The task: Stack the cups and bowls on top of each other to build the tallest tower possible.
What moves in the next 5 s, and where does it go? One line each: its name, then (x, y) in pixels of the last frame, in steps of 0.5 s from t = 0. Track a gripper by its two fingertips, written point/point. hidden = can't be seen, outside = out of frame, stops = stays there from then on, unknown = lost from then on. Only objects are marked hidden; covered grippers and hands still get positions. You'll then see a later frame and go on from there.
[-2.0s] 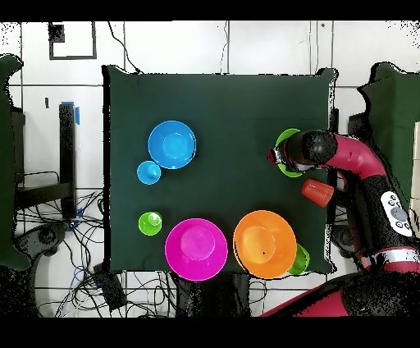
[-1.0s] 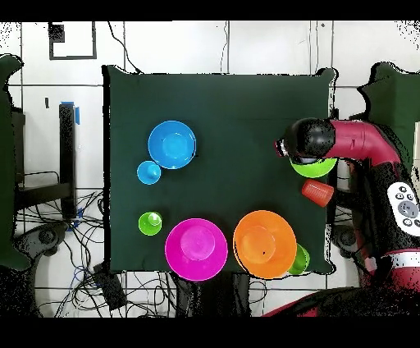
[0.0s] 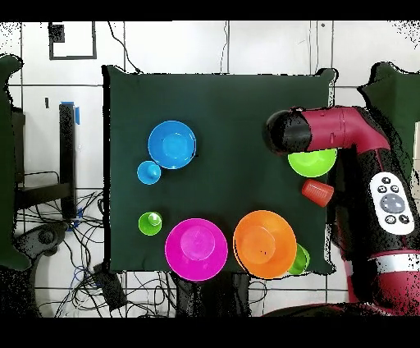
gripper: (280, 123)/(293, 116) (279, 125)/(291, 117) (282, 132)/(294, 125) (282, 143)/(293, 136) (282, 147)/(293, 140) (282, 148)/(293, 141) (281, 148)/(292, 141) (285, 151)/(296, 145) (284, 156)/(295, 150) (277, 162)/(287, 156) (290, 155)/(290, 155)

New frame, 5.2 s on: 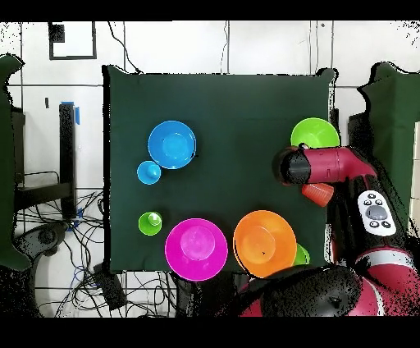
green bowl: (315, 141) (309, 147) (299, 160) (287, 174) (271, 179) (256, 179) (255, 178) (264, 181) (278, 191) (283, 209) (283, 230)
gripper: (295, 153)/(295, 153) (292, 153)/(292, 153) (274, 169)/(274, 169) (265, 179)/(265, 179) (248, 182)/(248, 182) (234, 184)/(234, 184) (233, 186)/(233, 186) (240, 184)/(240, 184) (255, 193)/(255, 193) (261, 208)/(261, 208) (263, 227)/(263, 227)

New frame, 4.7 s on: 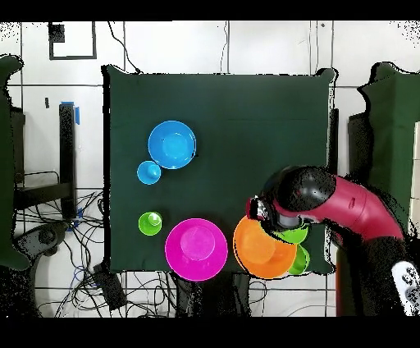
green bowl: (283, 217) (283, 239) (278, 244) (273, 244) (268, 246) (262, 244) (262, 238) stops
gripper: (262, 216)/(262, 216) (263, 232)/(263, 232) (258, 239)/(258, 239) (255, 243)/(255, 243) (250, 246)/(250, 246) (239, 248)/(253, 250) (238, 248)/(252, 249) (230, 247)/(244, 247) (227, 227)/(240, 227) (226, 217)/(238, 217) (228, 216)/(241, 217)

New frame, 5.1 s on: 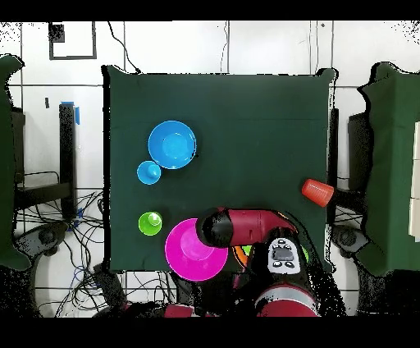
gripper: (229, 217)/(241, 218) (231, 219)/(243, 220) (228, 217)/(240, 218) (215, 216)/(227, 217) (198, 209)/(210, 210) (198, 206)/(210, 208) (201, 209)/(212, 210) (197, 207)/(208, 209) (198, 209)/(210, 212) (200, 193)/(212, 196) (193, 192)/(204, 195)

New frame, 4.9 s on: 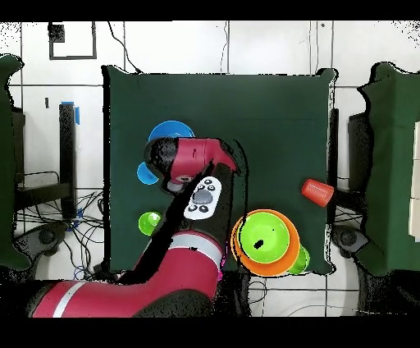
blue bowl: (172, 144) (172, 144) (171, 141) (177, 143) (178, 142) (174, 142) (162, 145) (159, 144) (159, 144) (158, 142) (159, 133)
small blue cup: (149, 173) (149, 173) (149, 173) (149, 173) (149, 173) (149, 173) (146, 176) (143, 175) (142, 174) (140, 173) (140, 170)
gripper: (194, 192)/(206, 195) (180, 188)/(192, 191) (178, 150)/(189, 155) (184, 132)/(194, 138) (179, 134)/(190, 140) (176, 135)/(186, 141) (174, 145)/(175, 145) (173, 148)/(173, 148) (172, 149)/(172, 149) (171, 149)/(171, 149) (167, 161)/(167, 161)

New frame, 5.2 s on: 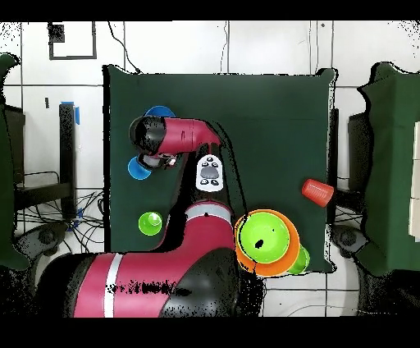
blue bowl: (159, 130) (135, 124) stops
gripper: (166, 162)/(166, 162) (167, 158)/(168, 158) (163, 154)/(174, 158) (164, 154)/(175, 158) (155, 148)/(166, 151) (153, 148)/(165, 151) (161, 142)/(172, 146) (161, 143)/(172, 147) (162, 145)/(173, 148) (162, 145)/(173, 149) (157, 148)/(168, 151)

